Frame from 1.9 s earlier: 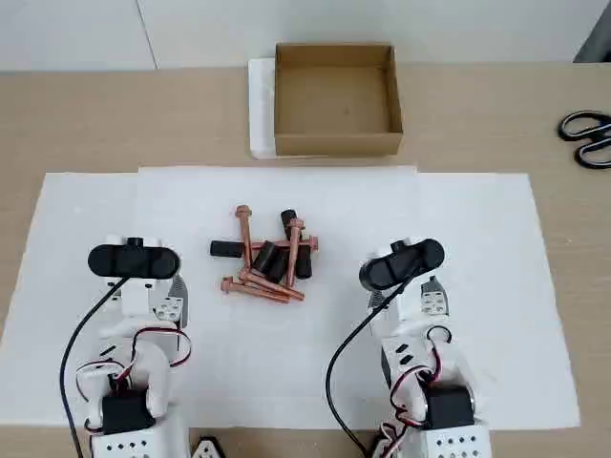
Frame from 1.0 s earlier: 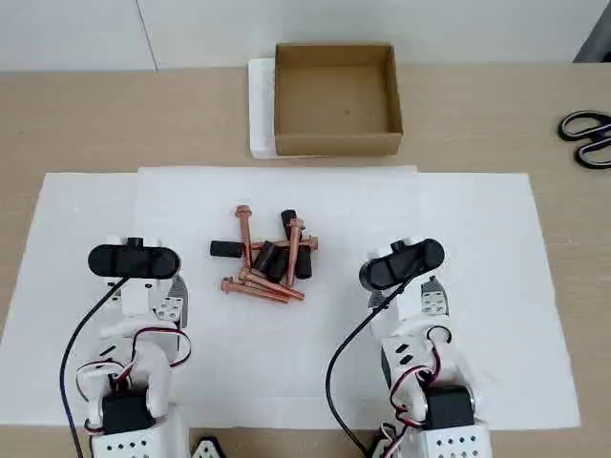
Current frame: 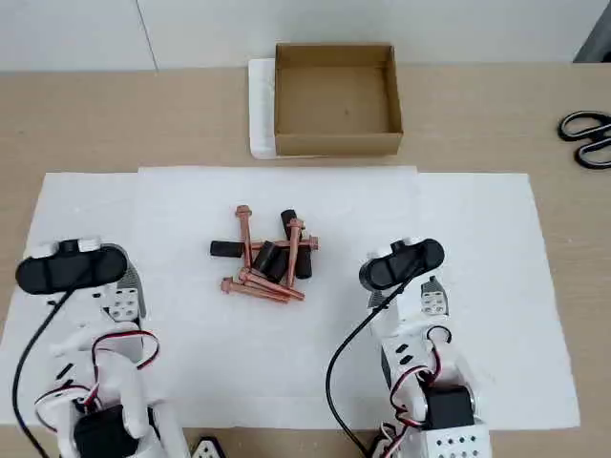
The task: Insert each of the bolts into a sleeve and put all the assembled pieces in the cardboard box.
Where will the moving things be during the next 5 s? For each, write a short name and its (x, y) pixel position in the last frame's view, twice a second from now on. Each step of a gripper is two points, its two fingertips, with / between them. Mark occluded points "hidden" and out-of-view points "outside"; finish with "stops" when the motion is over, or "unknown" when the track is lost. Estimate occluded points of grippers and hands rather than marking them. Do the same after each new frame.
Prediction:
left gripper: (111, 246)/(121, 246) (80, 238)/(113, 230) (55, 231)/(107, 218) (55, 231)/(109, 218) (58, 233)/(111, 221) (61, 235)/(115, 224) (60, 234)/(112, 222) stops
right gripper: (376, 279)/(427, 266) (401, 229)/(460, 215) (416, 179)/(479, 162) (391, 131)/(445, 104) (329, 175)/(368, 147) (258, 242)/(281, 216) (242, 250)/(263, 225) (227, 257)/(245, 234) (221, 254)/(236, 234) (221, 244)/(233, 228) (263, 189)/(280, 180)

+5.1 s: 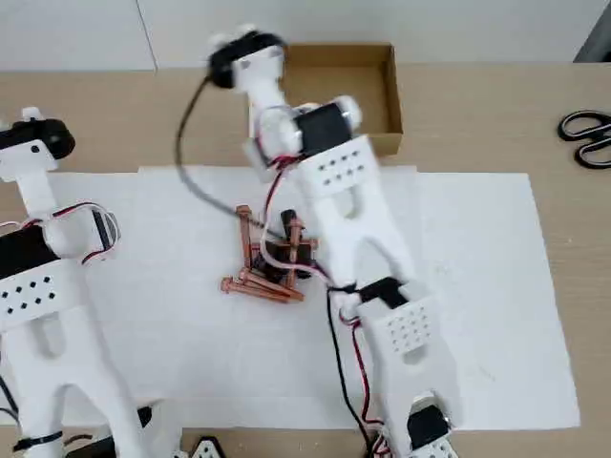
black sleeve: hidden (363, 207) (391, 233) (390, 241) (387, 241) (384, 244) (384, 245) (397, 238) (413, 229) (429, 220) (429, 220)
left gripper: (57, 233)/(109, 219) (105, 231)/(157, 229) (130, 232)/(181, 233) (130, 232)/(181, 233) (130, 232)/(181, 233) (130, 232)/(181, 233) (130, 232)/(181, 233) (168, 230)/(216, 235) (216, 228)/(259, 237) (264, 225)/(302, 239) (272, 232)/(306, 243)
right gripper: (274, 176)/(291, 168) (351, 200)/(370, 197) (380, 227)/(399, 224) (380, 237)/(399, 234) (378, 238)/(396, 235) (374, 242)/(392, 239) (375, 243)/(393, 240) (388, 235)/(406, 234) (403, 226)/(422, 225) (419, 216)/(438, 217) (419, 216)/(438, 217)

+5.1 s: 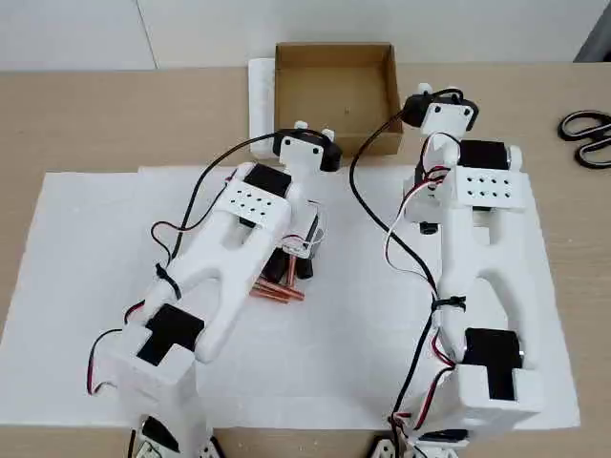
black sleeve: (429, 220) (429, 220) (429, 220) (429, 220) (426, 220) (420, 220) hidden (429, 206) (425, 230) (421, 238) (398, 240)
copper bolt: (293, 251) (293, 251) (290, 250) (287, 249) (284, 236) (280, 206) (252, 171) (248, 160) (244, 175) (225, 207) (223, 200)
left gripper: (274, 234)/(307, 243) (275, 235)/(306, 243) (278, 235)/(302, 242) (282, 236)/(297, 240) (282, 224)/(293, 227) (279, 193)/(290, 197) (250, 157)/(262, 160) (244, 142)/(258, 146) (239, 159)/(257, 164) (217, 202)/(236, 206) (216, 194)/(236, 197)
right gripper: (419, 216)/(438, 217) (419, 216)/(438, 217) (419, 216)/(438, 217) (419, 216)/(438, 217) (417, 216)/(436, 217) (411, 216)/(430, 217) (419, 200)/(439, 200) (418, 205)/(440, 200) (413, 229)/(436, 223) (407, 233)/(432, 228) (383, 236)/(408, 230)

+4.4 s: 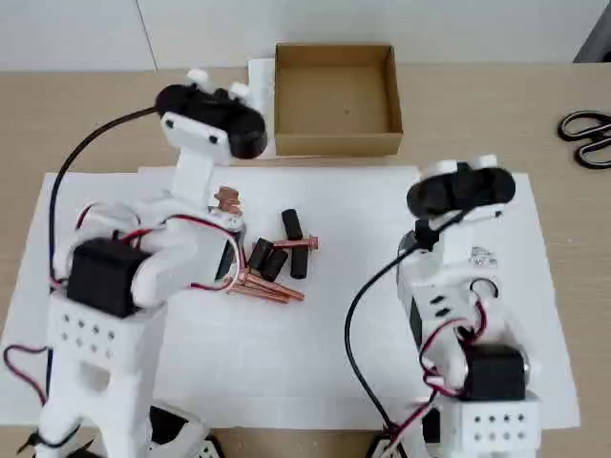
black sleeve: (426, 238) (402, 240) (379, 242) (347, 254) (333, 260) (329, 263) (322, 269) (316, 275) (314, 278) stops
copper bolt: (225, 209) (224, 201) (222, 193) (233, 171) (256, 172) (272, 186) (281, 197) (289, 208) (295, 211) (300, 220) (299, 228)
left gripper: (218, 203)/(236, 208) (216, 196)/(236, 198) (214, 188)/(236, 189) (226, 164)/(249, 163) (250, 165)/(272, 164) (266, 179)/(288, 179) (274, 190)/(296, 190) (282, 201)/(303, 202) (289, 203)/(310, 204) (293, 212)/(314, 215) (292, 221)/(312, 224)
right gripper: (411, 232)/(436, 227) (388, 235)/(413, 230) (365, 239)/(389, 232) (333, 252)/(357, 244) (319, 258)/(344, 249) (315, 262)/(339, 253) (308, 269)/(332, 259) (302, 277)/(325, 265) (300, 280)/(324, 268) stops

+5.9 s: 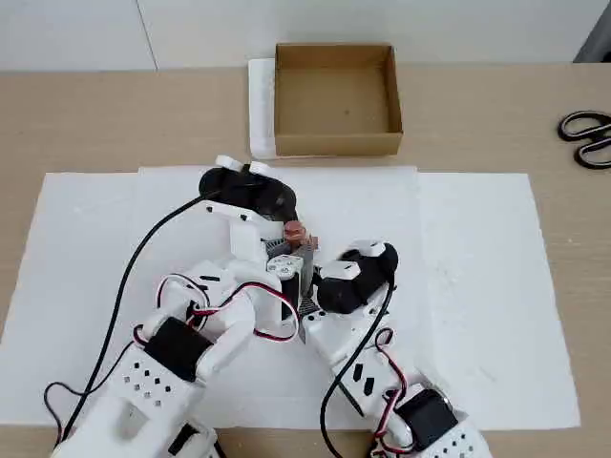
black sleeve: (311, 281) hidden hidden (309, 277) (392, 234) (411, 104) hidden hidden hidden hidden hidden
copper bolt: (296, 244) (300, 256) (305, 268) (306, 267) (391, 224) (411, 91) hidden hidden hidden hidden hidden
left gripper: (289, 239)/(310, 239) (292, 249)/(314, 253) (294, 259)/(318, 267) (243, 224)/(299, 232) (128, 226)/(188, 218) (46, 253)/(112, 236) (50, 262)/(115, 247) (54, 271)/(119, 259) (57, 279)/(122, 268) stops
right gripper: (298, 282)/(321, 270) (297, 281)/(321, 269) (297, 279)/(321, 268) (293, 274)/(320, 265) (376, 224)/(405, 220) (391, 93)/(424, 90) (383, 98)/(411, 95) (374, 104)/(397, 100) (367, 108)/(390, 103) (367, 104)/(406, 95) (356, 123)/(407, 110)

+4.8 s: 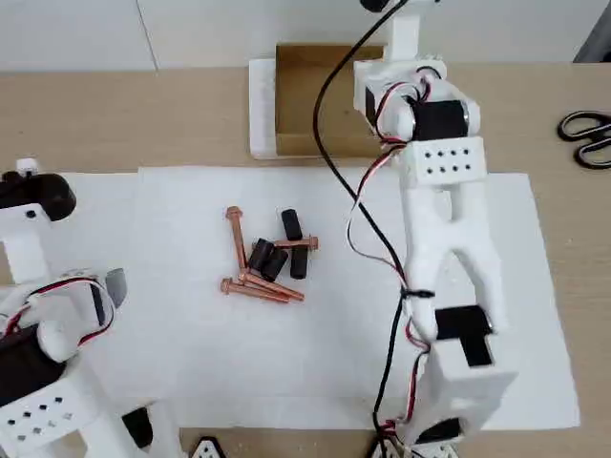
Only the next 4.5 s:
left gripper: (57, 279)/(122, 268) (59, 281)/(124, 270) (60, 281)/(125, 271) (61, 281)/(125, 272) (62, 282)/(126, 273) (62, 283)/(127, 274) (64, 284)/(129, 276) stops
right gripper: (368, 101)/(416, 91) (338, 156)/(393, 139) (335, 191)/(386, 173) (332, 225)/(379, 207) (324, 247)/(369, 231) (313, 261)/(357, 250) (302, 267)/(344, 262) (292, 265)/(331, 266) (287, 265)/(321, 267) (285, 263)/(317, 265)

